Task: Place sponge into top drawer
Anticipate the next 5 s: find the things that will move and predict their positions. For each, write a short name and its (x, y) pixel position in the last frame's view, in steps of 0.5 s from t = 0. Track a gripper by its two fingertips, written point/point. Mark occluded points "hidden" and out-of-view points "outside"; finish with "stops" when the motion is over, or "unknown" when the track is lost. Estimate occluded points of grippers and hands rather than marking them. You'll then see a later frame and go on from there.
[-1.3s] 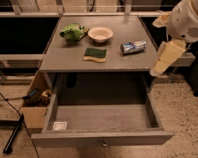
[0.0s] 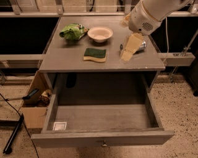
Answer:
robot gripper: (123, 62)/(121, 24) (113, 62)/(116, 27) (108, 61)/(114, 30) (105, 61)/(113, 33) (100, 62)/(110, 36) (97, 63)/(107, 38) (97, 64)/(106, 40) (97, 63)/(105, 42) (97, 61)/(102, 47) (98, 59)/(101, 50) (98, 59)/(101, 50)

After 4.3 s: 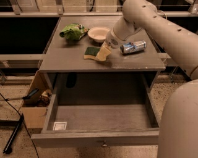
green and yellow sponge: (96, 54) (96, 54) (95, 54) (97, 53) (104, 52) (111, 51) (120, 63) (116, 67) (108, 80) (105, 87) (102, 93)
robot gripper: (98, 60)/(101, 49) (98, 59)/(101, 50) (97, 59)/(101, 49) (99, 58)/(103, 48) (107, 59)/(111, 46) (115, 59)/(120, 44) (123, 73)/(128, 56) (119, 77)/(124, 60) (112, 89)/(117, 74) (108, 95)/(114, 81) (105, 102)/(110, 88)

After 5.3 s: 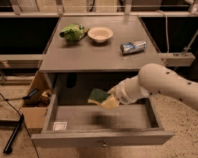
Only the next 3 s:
green and yellow sponge: (100, 98) (101, 98) (101, 98) (102, 101) (102, 103) stops
robot gripper: (103, 106)/(108, 93) (103, 106)/(109, 93) (103, 106)/(109, 94) (103, 108)/(109, 96) stops

